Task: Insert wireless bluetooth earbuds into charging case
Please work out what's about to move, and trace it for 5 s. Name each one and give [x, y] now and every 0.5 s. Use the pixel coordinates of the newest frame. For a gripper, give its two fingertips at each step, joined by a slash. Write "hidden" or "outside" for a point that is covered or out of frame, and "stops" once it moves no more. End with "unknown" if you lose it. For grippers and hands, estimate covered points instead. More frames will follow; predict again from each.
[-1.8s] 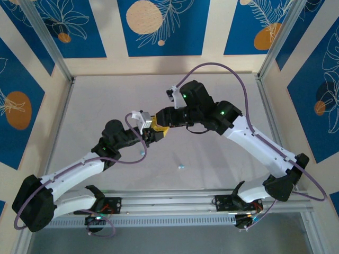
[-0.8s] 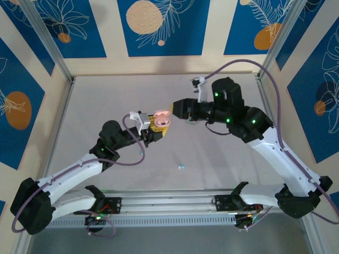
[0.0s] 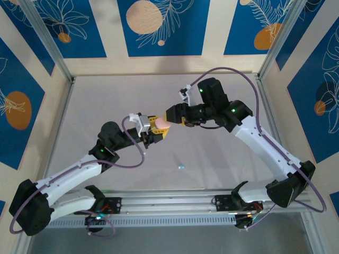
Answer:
pink charging case: [163, 123] [163, 122] [163, 122] [178, 116] [175, 119] [172, 121] [169, 123] stops
robot's left gripper: [165, 121]/[168, 127] [166, 120]/[169, 127] [166, 118]/[170, 128] [158, 114]/[167, 128] [141, 118]/[154, 126] [136, 121]/[148, 127] [131, 123]/[145, 127] [95, 141]/[112, 133] [90, 162]/[101, 150] [92, 162]/[99, 153] [93, 160]/[97, 155]
robot's right gripper: [167, 114]/[175, 116] [164, 118]/[168, 122] [165, 118]/[166, 120] [181, 114]/[183, 116] [177, 123]/[179, 126] [170, 118]/[173, 121] [172, 120]/[180, 125] [172, 117]/[182, 120] [181, 125]/[191, 128] [184, 125]/[194, 129] [185, 126]/[195, 129]

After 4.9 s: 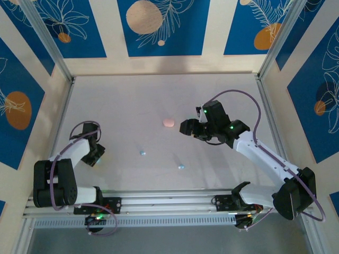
blue charging case: [96, 159] [109, 143] hidden [165, 147] [165, 147] [164, 148] [164, 148] [164, 148] hidden hidden hidden
robot's left gripper: [93, 161]/[97, 155] [106, 144]/[112, 141] [147, 133]/[153, 134] [161, 143]/[168, 143] [161, 146]/[168, 146] [159, 145]/[170, 144] [156, 139]/[168, 140] [157, 145]/[169, 147] [159, 145]/[168, 147] [155, 145]/[166, 148] [153, 144]/[163, 146]
robot's right gripper: [185, 126]/[195, 129] [187, 127]/[197, 131] [203, 128]/[212, 134] [207, 129]/[215, 136] [207, 130]/[215, 137] [207, 132]/[215, 139] [202, 133]/[210, 140] stops

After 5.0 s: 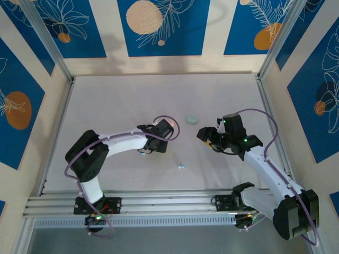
blue charging case: hidden hidden [165, 138] [171, 137] [172, 135] [165, 118] [165, 111] [168, 110] [170, 109] [171, 109] [172, 108]
robot's left gripper: [153, 144]/[163, 146] [155, 145]/[163, 147] [159, 145]/[164, 147] [170, 137]/[172, 143] [169, 134]/[172, 141] [164, 120]/[169, 121] [166, 116]/[169, 112] [171, 116]/[174, 111] [172, 114]/[175, 110] [173, 113]/[176, 108] [171, 115]/[178, 107]
robot's right gripper: [202, 133]/[210, 140] [202, 133]/[210, 140] [202, 134]/[210, 140] [193, 122]/[199, 127] [180, 127]/[187, 131] [184, 124]/[191, 125] [174, 124]/[182, 120] [173, 114]/[179, 112] [173, 110]/[179, 108] [175, 107]/[179, 105] [176, 108]/[179, 106]

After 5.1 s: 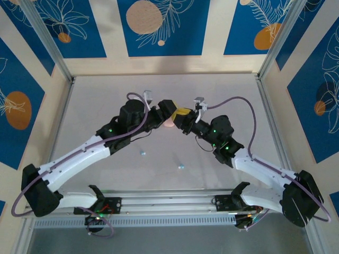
blue charging case: [173, 108] [175, 107] [172, 112] [172, 115] [172, 117] [173, 119] [173, 121] [172, 118] [172, 115] stops
robot's left gripper: [168, 114]/[176, 106] [157, 107]/[168, 120] [160, 107]/[166, 123] [165, 109]/[168, 119] [166, 111]/[168, 117] [171, 116]/[172, 122] [170, 119]/[171, 124] [167, 115]/[171, 129] [168, 109]/[171, 122] stops
robot's right gripper: [177, 107]/[180, 106] [183, 101]/[184, 103] [176, 106]/[177, 109] [173, 108]/[173, 110] [172, 107]/[173, 110] [171, 112]/[174, 116] [174, 117]/[177, 120] [174, 115]/[176, 118] [174, 109]/[174, 112] stops

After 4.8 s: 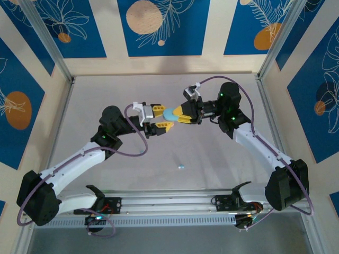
blue charging case: [171, 115] [171, 115] [171, 115] [170, 116] [171, 116] [172, 116] [173, 119] [172, 120] [166, 119] [161, 118] [156, 117]
robot's left gripper: [169, 111]/[172, 122] [170, 111]/[172, 121] [170, 111]/[173, 121] [171, 112]/[173, 122] [172, 114]/[173, 121] [172, 117]/[174, 123] [174, 119]/[175, 125] [174, 123]/[175, 129] [172, 123]/[174, 129] [164, 120]/[167, 126] [157, 118]/[160, 124]
robot's right gripper: [173, 107]/[173, 110] [173, 108]/[173, 111] [172, 108]/[172, 111] [172, 109]/[172, 112] [172, 108]/[172, 113] [183, 112]/[190, 111] [179, 120]/[187, 116] [180, 115]/[188, 114] [181, 114]/[189, 115] [199, 118]/[206, 121] [184, 163]/[193, 167]

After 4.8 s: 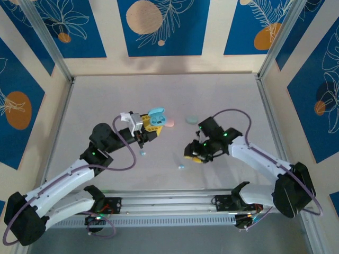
blue earbud: [181, 167] [181, 167] [181, 167] [180, 166] [180, 165] [180, 165] [180, 165] [180, 165] [180, 165] [180, 165] [179, 159]
robot's right gripper: [189, 152]/[197, 155] [179, 163]/[188, 168] [178, 162]/[186, 166] [178, 158]/[185, 162] [176, 155]/[184, 157] [178, 158]/[186, 157] [179, 161]/[186, 160] [177, 157]/[184, 156] [178, 159]/[184, 158] stops

